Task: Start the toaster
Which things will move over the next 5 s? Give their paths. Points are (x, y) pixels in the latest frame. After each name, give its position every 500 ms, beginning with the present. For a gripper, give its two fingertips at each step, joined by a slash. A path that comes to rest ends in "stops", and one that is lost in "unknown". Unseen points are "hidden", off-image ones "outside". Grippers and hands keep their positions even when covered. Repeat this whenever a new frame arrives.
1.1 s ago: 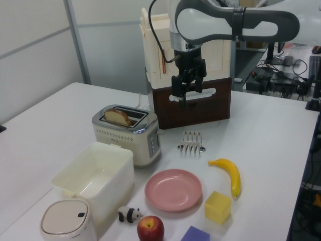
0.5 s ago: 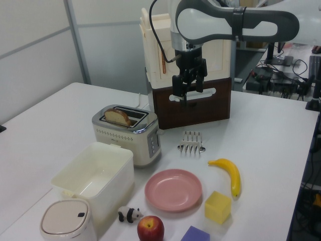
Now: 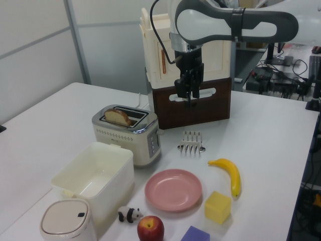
toaster lever: (160, 132) (160, 132) (160, 132) (160, 132) (160, 132) (160, 132) (160, 132) (161, 135) (162, 141) (162, 144) (162, 144)
slice of bread: (118, 119) (118, 119) (118, 119) (118, 119) (118, 119) (118, 119) (118, 119) (118, 122) (119, 126) stops
gripper: (196, 97)/(187, 106) (192, 103)/(192, 104) (188, 107)/(188, 107) (175, 116)/(175, 116) (166, 124)/(166, 124) (165, 123)/(165, 123) (163, 125)/(163, 125) (164, 132)/(164, 132) (164, 139)/(164, 139) (164, 142)/(164, 142) (162, 141)/(162, 141)

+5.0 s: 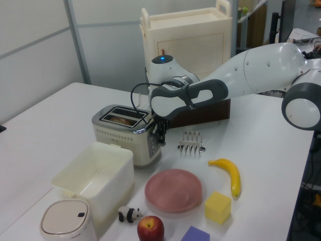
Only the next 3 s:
toaster lever: (162, 144) (161, 141) (161, 135) stops
slice of bread: (120, 128) (119, 126) (118, 121) stops
gripper: (162, 141)/(162, 141) (161, 138)/(161, 138) (162, 132)/(162, 132) (164, 124)/(164, 124) (176, 114)/(176, 114) (183, 112)/(183, 112) (191, 100)/(181, 113)

